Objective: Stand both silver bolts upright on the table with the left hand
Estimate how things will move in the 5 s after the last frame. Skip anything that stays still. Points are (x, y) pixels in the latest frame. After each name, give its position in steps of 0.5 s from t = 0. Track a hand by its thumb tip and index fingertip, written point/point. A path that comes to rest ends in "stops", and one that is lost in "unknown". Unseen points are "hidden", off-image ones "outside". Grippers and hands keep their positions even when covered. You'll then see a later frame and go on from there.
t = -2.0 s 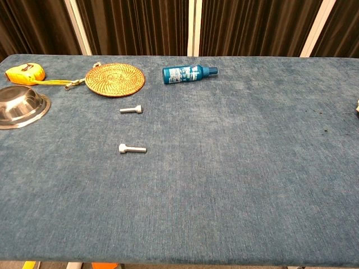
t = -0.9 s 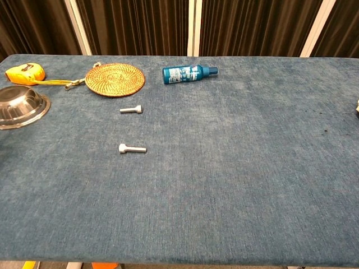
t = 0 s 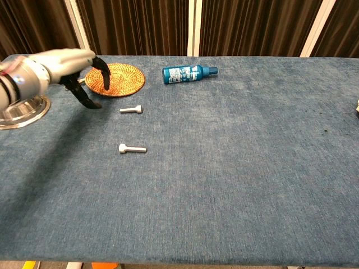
silver bolt: (132, 110) (132, 110) (132, 110) (136, 110) (131, 104) (127, 104) (121, 104) stops
left robot hand: (100, 106)/(107, 89) (117, 115)/(119, 102) (125, 115)/(125, 108) (128, 114)/(127, 108) (123, 104)/(124, 98) (119, 101)/(121, 96) (114, 101)/(116, 96) (115, 100)/(118, 95) (115, 100)/(123, 92) (118, 105)/(135, 85) (125, 137)/(138, 120)

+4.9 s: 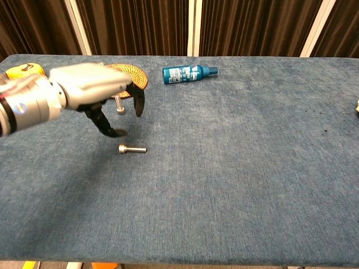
silver bolt: (131, 149) (131, 149) (131, 149) (131, 151) (131, 151) (129, 150) (126, 142) (123, 142) stops
left robot hand: (126, 133)/(139, 115) (124, 151)/(135, 137) (136, 157)/(139, 145) (143, 160)/(141, 151) (137, 158)/(138, 151) (134, 155)/(136, 148) (128, 145)/(129, 138) (125, 144)/(126, 137) (122, 142)/(126, 135) (121, 136)/(131, 119) (53, 83)/(78, 55)

